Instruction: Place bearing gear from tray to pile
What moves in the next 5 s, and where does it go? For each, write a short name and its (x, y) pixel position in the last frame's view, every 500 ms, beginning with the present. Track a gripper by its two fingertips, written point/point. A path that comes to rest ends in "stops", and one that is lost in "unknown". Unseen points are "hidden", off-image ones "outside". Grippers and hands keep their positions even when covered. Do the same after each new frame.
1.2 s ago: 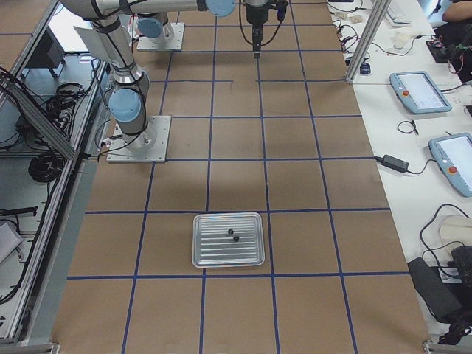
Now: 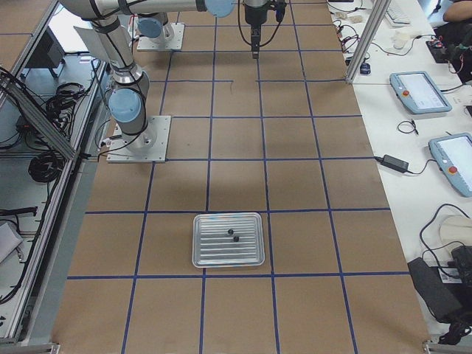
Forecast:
robot's right gripper: (256, 43)/(256, 58) (255, 44)/(257, 58) (256, 58)/(261, 72) (252, 99)/(263, 115) (248, 167)/(266, 183) (241, 219)/(262, 230) (225, 228)/(245, 237) (225, 229)/(242, 237) (229, 232)/(237, 235) (231, 225)/(237, 227) (256, 176)/(261, 179)

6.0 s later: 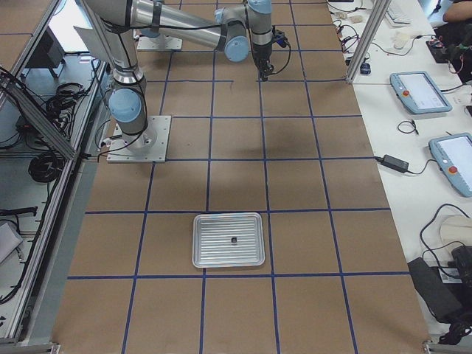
small black bearing gear: (264, 79) (256, 78) (250, 78) (249, 79) (249, 80) (249, 80) (249, 80) (249, 80) (249, 82) (250, 81) (253, 58)
robot's left gripper: outside outside outside outside (251, 5)/(252, 15) (251, 45)/(252, 56) (249, 62)/(249, 73) (248, 67)/(247, 78) (250, 71)/(249, 82) (249, 73)/(249, 84) (249, 76)/(249, 80)
robot's right gripper: (262, 77)/(265, 80) (254, 71)/(256, 73) (248, 76)/(250, 80) (254, 68)/(260, 80) (265, 86)/(276, 99) (264, 141)/(277, 158) (253, 208)/(265, 228) (240, 225)/(249, 246) (235, 227)/(244, 247) (234, 230)/(242, 247) (234, 235)/(239, 245)

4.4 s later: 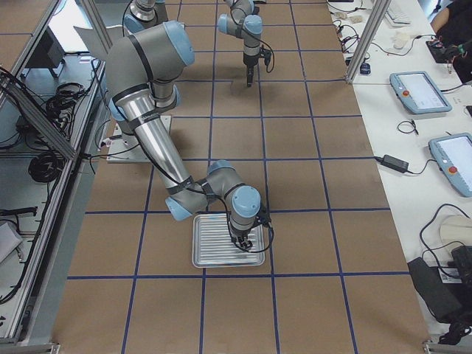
small black bearing gear: (249, 85) (253, 61) (256, 38) (259, 20) hidden hidden hidden hidden hidden hidden hidden
small black bearing gear: (234, 240) (234, 239) (234, 238) (235, 225) (242, 174) (249, 123) (252, 87) (251, 72) (251, 75) stops
robot's left gripper: (250, 73)/(249, 84) (249, 77)/(249, 81) (259, 54)/(259, 57) (256, 12)/(256, 14) (245, 8)/(244, 10) (242, 8)/(242, 11) (246, 0)/(246, 6) outside/(249, 2) outside/(252, 4) (253, 7)/(255, 13) (251, 39)/(255, 47)
robot's right gripper: (234, 230)/(242, 247) (233, 234)/(239, 246) (234, 237)/(237, 243) (235, 230)/(238, 235) (254, 174)/(256, 179) (256, 118)/(257, 122) (252, 80)/(251, 83) (252, 70)/(252, 73) (252, 69)/(252, 74) (261, 57)/(261, 70) (260, 46)/(260, 61)

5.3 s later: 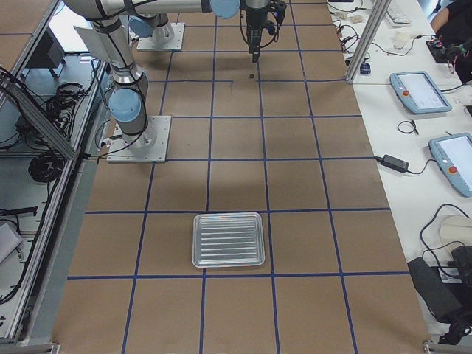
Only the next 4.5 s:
robot's left gripper: (251, 52)/(254, 61) (250, 69)/(254, 78) (252, 73)/(253, 76) (257, 43)/(258, 46) (253, 5)/(253, 6) (249, 8)/(249, 10) (245, 14)/(245, 15) (242, 14)/(242, 16) (244, 6)/(244, 11) outside

